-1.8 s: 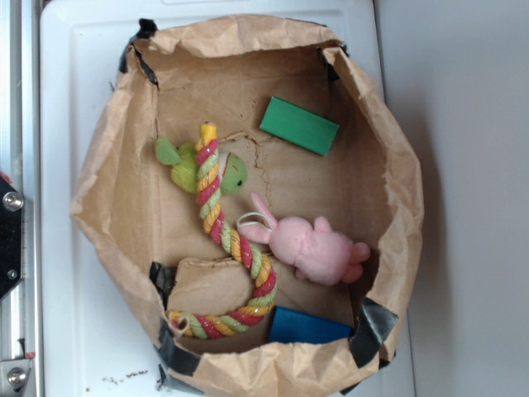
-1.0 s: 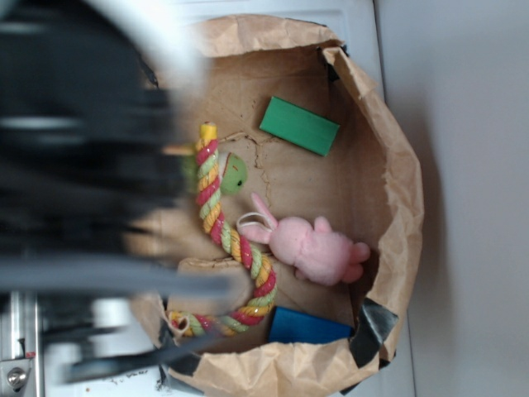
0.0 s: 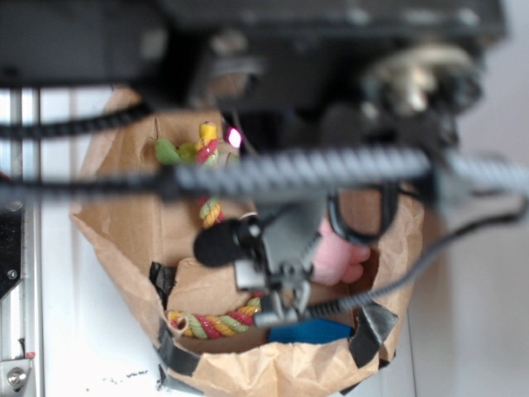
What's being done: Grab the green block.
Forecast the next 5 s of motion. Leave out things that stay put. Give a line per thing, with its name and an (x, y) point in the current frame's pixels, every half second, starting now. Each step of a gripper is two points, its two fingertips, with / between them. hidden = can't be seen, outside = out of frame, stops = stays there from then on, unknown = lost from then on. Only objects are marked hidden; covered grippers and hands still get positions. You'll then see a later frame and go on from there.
robot gripper: (273, 232)/(285, 124) (249, 221)/(268, 114) (258, 219)/(281, 114) (260, 217)/(284, 117) (236, 211)/(258, 117) (243, 199)/(263, 113) (239, 193)/(255, 110) (236, 192)/(250, 109) (256, 192)/(272, 111) (295, 187)/(313, 109) (309, 183)/(326, 106)

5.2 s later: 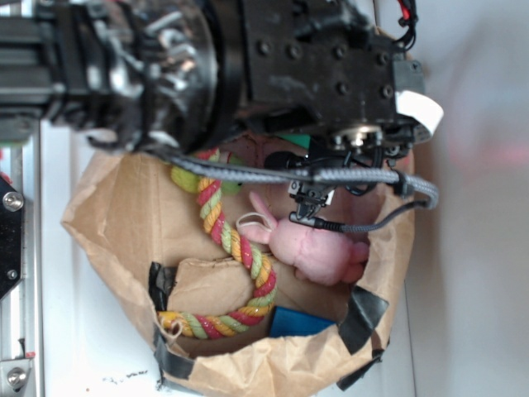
green block: (299, 126) hidden hidden hidden hidden (299, 126) (300, 129) (301, 132) (301, 136) (294, 138) (278, 143)
robot gripper: (312, 181)/(328, 106) (283, 188)/(304, 113) (273, 181)/(293, 106) (281, 179)/(300, 105) (290, 177)/(307, 103) (297, 174)/(313, 104) (298, 166)/(314, 110) (299, 159)/(315, 116) (298, 156)/(313, 122) (292, 158)/(307, 124) (280, 164)/(295, 128)

